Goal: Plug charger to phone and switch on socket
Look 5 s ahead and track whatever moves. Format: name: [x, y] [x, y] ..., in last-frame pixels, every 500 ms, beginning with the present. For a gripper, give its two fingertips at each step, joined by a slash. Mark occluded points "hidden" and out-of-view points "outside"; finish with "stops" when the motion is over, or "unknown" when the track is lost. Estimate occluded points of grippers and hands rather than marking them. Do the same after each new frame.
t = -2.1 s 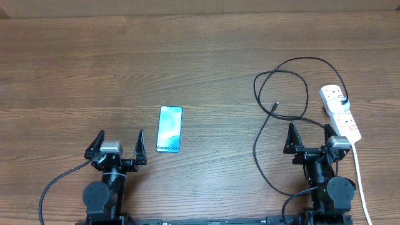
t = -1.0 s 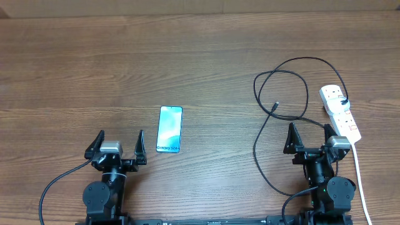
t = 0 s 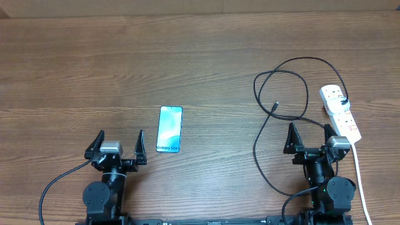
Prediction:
robot's left gripper: [103, 132]/[137, 132] [102, 132]/[136, 132] [98, 133]/[133, 132] [98, 133]/[132, 132] [99, 134]/[133, 132] [100, 137]/[134, 136] [106, 130]/[141, 132] [114, 110]/[147, 110] [133, 108]/[165, 109] [139, 113]/[168, 112] [139, 114]/[169, 113]

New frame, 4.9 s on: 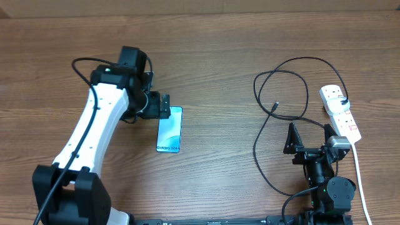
robot's left gripper: [136, 114]/[166, 112] [145, 118]/[174, 116] [149, 123]/[177, 122] [150, 124]/[178, 123] [153, 125]/[181, 125] [151, 124]/[179, 125] [152, 125]/[179, 126] [152, 126]/[179, 126] [154, 129]/[178, 129] [156, 128]/[176, 128] [157, 128]/[175, 127]

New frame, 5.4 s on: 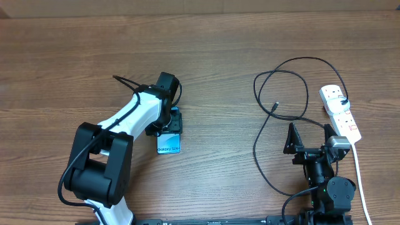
Galaxy phone with blue screen: [169, 130] [169, 124] [168, 118] [168, 110] [172, 107] [174, 105] [178, 104] [183, 103] [186, 102] stops
robot's left gripper: [157, 130]/[175, 129] [158, 126]/[175, 125] [157, 122]/[175, 119] [157, 111]/[176, 107] [163, 110]/[180, 102] [167, 108]/[184, 99] [172, 107]/[188, 96] [178, 107]/[194, 96] [182, 105]/[197, 94] stops
robot's right gripper: [292, 126]/[325, 126] [291, 126]/[325, 126] [292, 126]/[325, 126] [291, 126]/[325, 126] [292, 126]/[325, 126] [272, 135]/[291, 130] [258, 150]/[264, 146] [257, 143]/[265, 152] [230, 128]/[242, 133] [207, 115]/[221, 119] [198, 101]/[209, 105]

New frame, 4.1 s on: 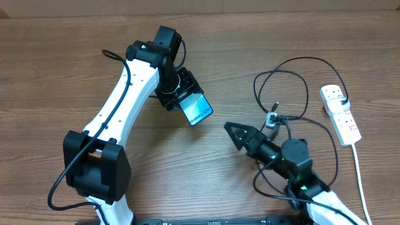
Galaxy phone with blue screen: [187, 101] [188, 101] [189, 101] [190, 101] [194, 102] [198, 103] stops
robot's left gripper: [182, 105]/[197, 93] [183, 105]/[198, 93] [183, 104]/[198, 92] [186, 104]/[201, 92] [188, 105]/[203, 92] [194, 106]/[209, 95] stops
robot's right gripper: [224, 124]/[236, 128] [203, 110]/[217, 114] [199, 102]/[209, 105] [200, 103]/[209, 107] [202, 102]/[209, 106] [202, 103]/[208, 106] [198, 108]/[202, 110] stops

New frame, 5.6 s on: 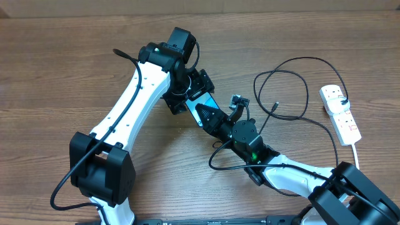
Galaxy phone with blue screen: [198, 103] [197, 104] [192, 105] [186, 106] [192, 100] [196, 99] [194, 103] [189, 108] [185, 109] stops
robot's left gripper: [187, 108]/[210, 91] [170, 99]/[194, 83] [145, 95]/[175, 82] [128, 102]/[163, 89] [101, 91]/[131, 72] [122, 110]/[139, 86] [153, 116]/[159, 94] [169, 110]/[174, 90] [167, 106]/[171, 94] [173, 106]/[176, 95] [174, 104]/[176, 98]
robot's right gripper: [200, 108]/[200, 108] [199, 110]/[199, 110] [193, 116]/[193, 116] [190, 116]/[190, 116] [198, 107]/[198, 107] [200, 104]/[200, 104] [200, 109]/[200, 109] [190, 114]/[190, 114] [187, 114]/[187, 114] stops

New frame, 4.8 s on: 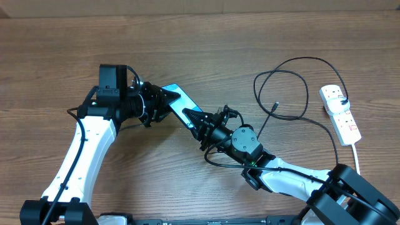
Galaxy phone with blue screen: [183, 107] [182, 108] [182, 105] [182, 105] [176, 99] [161, 113] [158, 119] [161, 123] [161, 122] stops
robot's left gripper: [173, 105]/[176, 97] [174, 103]/[176, 98] [175, 98]/[176, 95] [176, 96]/[176, 95] [166, 91]/[166, 91] [145, 105]/[145, 105] [151, 109]/[151, 109] stops
robot's right gripper: [185, 113]/[185, 113] [184, 114]/[184, 114] [185, 112]/[185, 112] [186, 109]/[185, 111] [187, 105]/[184, 128] [198, 108]/[210, 124] [214, 104]/[237, 117] [261, 102]/[282, 115] [260, 113]/[275, 121] [266, 118]/[267, 119] [254, 128]/[264, 132]

